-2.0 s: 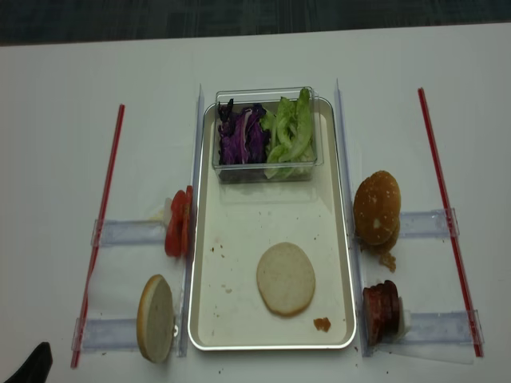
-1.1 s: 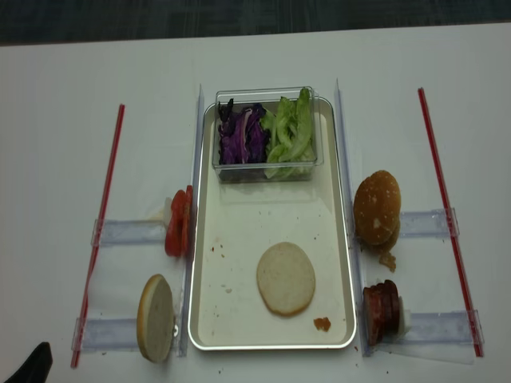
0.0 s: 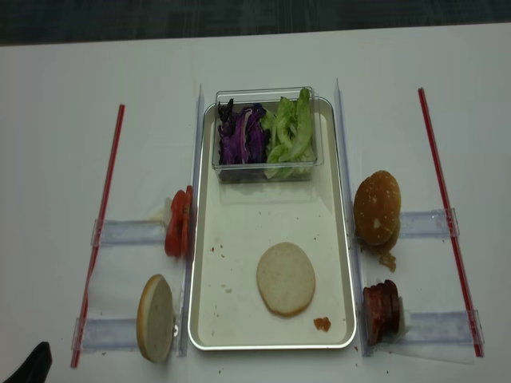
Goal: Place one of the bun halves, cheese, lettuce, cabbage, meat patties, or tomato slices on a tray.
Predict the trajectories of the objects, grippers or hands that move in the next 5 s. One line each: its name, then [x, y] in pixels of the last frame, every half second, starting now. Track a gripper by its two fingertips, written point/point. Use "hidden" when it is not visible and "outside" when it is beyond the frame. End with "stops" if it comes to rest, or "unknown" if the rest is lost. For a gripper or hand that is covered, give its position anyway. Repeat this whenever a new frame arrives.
black robot gripper: [0, 339]/[46, 343] [0, 339]/[46, 343] [0, 339]/[46, 343] [0, 339]/[46, 343] [0, 336]/[49, 340] [0, 338]/[56, 343] [0, 313]/[45, 308] [12, 285]/[58, 283] [27, 266]/[73, 267] [43, 266]/[87, 270] [53, 253]/[98, 255]

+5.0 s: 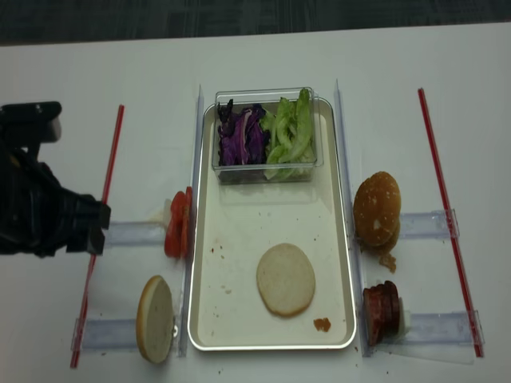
black robot gripper: [54, 252]/[99, 254] [61, 205]/[107, 203] [73, 185]/[117, 183] [86, 178]/[128, 176] [131, 181]/[171, 182] [165, 197]/[202, 200] [173, 214]/[209, 215] [178, 216]/[211, 217] [181, 217]/[208, 218] [179, 225]/[205, 227] [180, 226]/[197, 227]

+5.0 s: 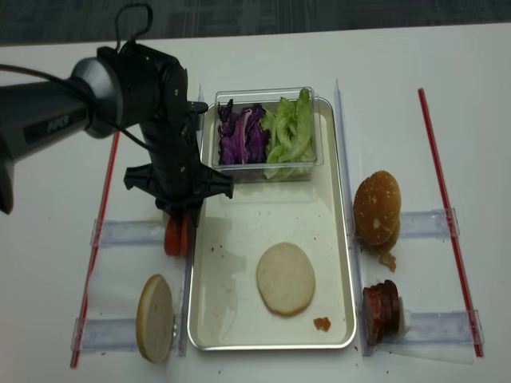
red tomato slice: [187, 221] [185, 221] [184, 208] [182, 196] [194, 198] [224, 215] [256, 225] [274, 233] [281, 249] [287, 265] [291, 275]
black robot gripper: [180, 226]/[196, 227] [181, 224]/[189, 225] [180, 205]/[187, 206] [178, 186]/[185, 187] [190, 191]/[198, 190] [221, 215]/[229, 212] [254, 226]/[261, 223] [272, 234]/[279, 232] [279, 250]/[286, 247] [286, 266]/[293, 263] [289, 275]/[298, 271]

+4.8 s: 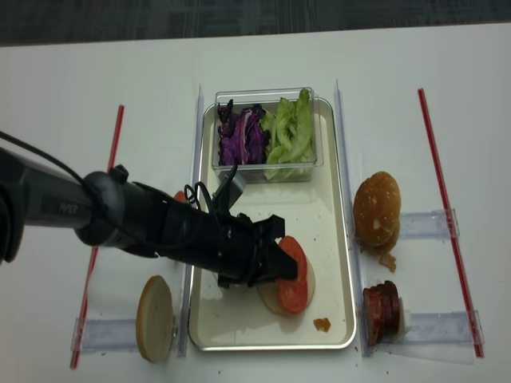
red tomato slice: [291, 274] [290, 276] [288, 277] [286, 279] [283, 280] stops
black robot gripper: [291, 275]/[297, 272] [286, 275]/[300, 269] [281, 275]/[303, 266] [281, 277]/[304, 268] [275, 278]/[298, 268] [263, 271]/[285, 258] [249, 259]/[270, 244] [241, 243]/[264, 232] [209, 223]/[235, 217] [166, 227]/[194, 229] [126, 220]/[156, 225]

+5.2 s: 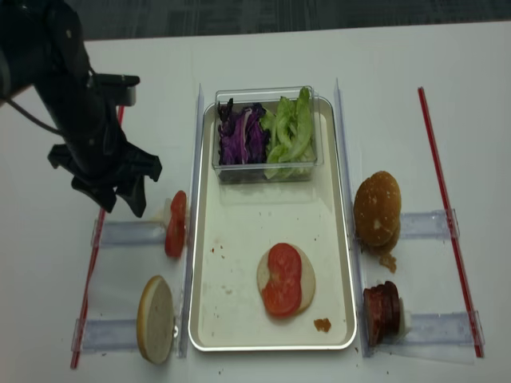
black robot gripper: [109, 211]/[141, 216] [72, 198]/[105, 201] [58, 226]/[93, 229] [46, 256]/[83, 260] [36, 322]/[77, 324] [29, 356]/[74, 358] [18, 336]/[64, 337] [13, 328]/[58, 332] [1, 329]/[45, 334] [1, 331]/[35, 336] [0, 334]/[25, 338]

